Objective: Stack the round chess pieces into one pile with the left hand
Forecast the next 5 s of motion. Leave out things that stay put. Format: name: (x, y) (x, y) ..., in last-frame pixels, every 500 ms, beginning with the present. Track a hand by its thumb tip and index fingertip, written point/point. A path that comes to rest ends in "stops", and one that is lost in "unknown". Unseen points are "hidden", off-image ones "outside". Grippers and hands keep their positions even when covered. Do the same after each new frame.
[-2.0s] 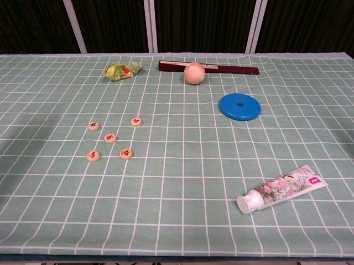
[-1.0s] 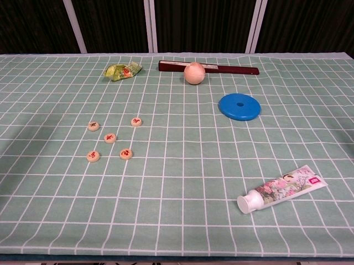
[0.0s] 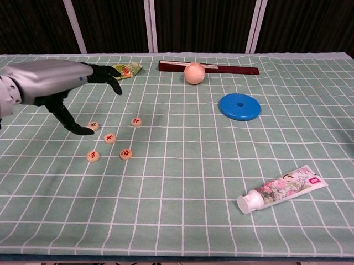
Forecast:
round wooden chess piece with red character: (126, 154) (126, 154) (126, 154) (126, 154) (126, 154) (125, 154) (117, 144) (106, 133) (105, 132) (107, 133) (112, 134)
left robot hand: (93, 132)/(120, 94) (122, 154)/(140, 130) (123, 160)/(135, 143) (121, 161)/(131, 147) (122, 160)/(131, 149) (122, 160)/(130, 150) (114, 150)/(122, 139) (104, 139)/(111, 128) (102, 138)/(110, 128) (104, 139)/(111, 129) (109, 140)/(116, 130)

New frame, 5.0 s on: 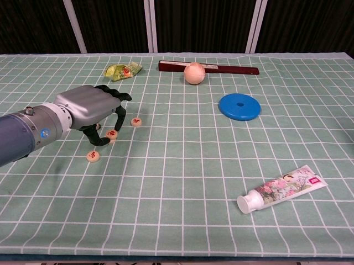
left robot hand: (109, 140)/(116, 130) (110, 140)/(117, 130) (107, 140)/(115, 130) (102, 135)/(112, 124) (113, 124)/(124, 107) (123, 119)/(132, 102) (130, 123)/(137, 109) (131, 126)/(137, 113) (132, 127)/(137, 116) (133, 128)/(138, 118) (133, 123)/(138, 112)

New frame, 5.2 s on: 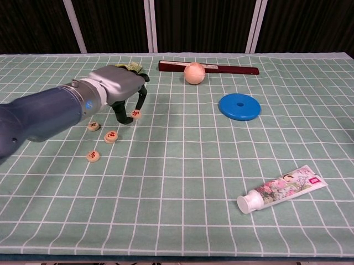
round wooden chess piece with red character: (136, 114) (109, 115) (113, 125) (113, 129) (111, 131) stops
left robot hand: (132, 120)/(137, 109) (105, 120)/(111, 110) (109, 130)/(116, 120) (108, 134)/(116, 125) (106, 136)/(113, 127) (106, 137)/(114, 128) (92, 128)/(103, 114) (65, 136)/(81, 115) (63, 158)/(79, 134) (79, 160)/(93, 140) (85, 160)/(97, 144)

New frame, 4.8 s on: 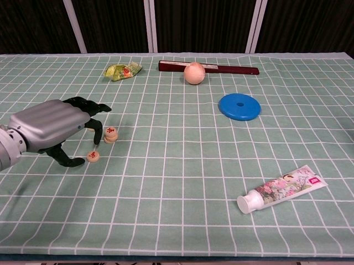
round wooden chess piece with red character: (93, 156) (93, 156) (93, 156) (93, 156) (93, 156) (93, 156) (92, 153) (93, 142) (103, 125) (107, 125) (107, 127)
left robot hand: (84, 161)/(96, 144) (87, 160)/(98, 144) (87, 161)/(97, 146) (87, 162)/(97, 148) (89, 162)/(98, 150) (89, 162)/(98, 150) (89, 159)/(97, 148) (89, 147)/(98, 136) (100, 131)/(107, 120) (103, 130)/(110, 120) (103, 133)/(111, 122)

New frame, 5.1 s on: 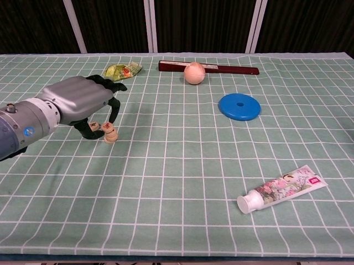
round wooden chess piece with dark character: (93, 126) (93, 126) (93, 126) (93, 126) (93, 126) (93, 126) (93, 126) (93, 126) (92, 126) (90, 124) (101, 113)
left robot hand: (103, 133)/(111, 123) (105, 132)/(112, 122) (107, 134)/(114, 124) (101, 128)/(110, 114) (79, 127)/(89, 109) (77, 128)/(86, 112) (88, 130)/(96, 118) (95, 132)/(101, 123) (94, 132)/(98, 123) (91, 131)/(96, 121) (102, 120)/(108, 110)

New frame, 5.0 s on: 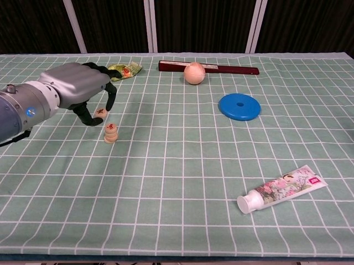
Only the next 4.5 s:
round wooden chess piece with dark character: (101, 113) (104, 111) (107, 118) (107, 120) (107, 122) (109, 123) (110, 123) stops
left robot hand: (102, 120)/(108, 110) (105, 119)/(111, 109) (107, 125)/(114, 115) (107, 128)/(114, 118) (108, 129)/(114, 120) (110, 130)/(116, 120) (110, 129)/(118, 119) (111, 129)/(121, 116) (89, 93)/(110, 57) outside

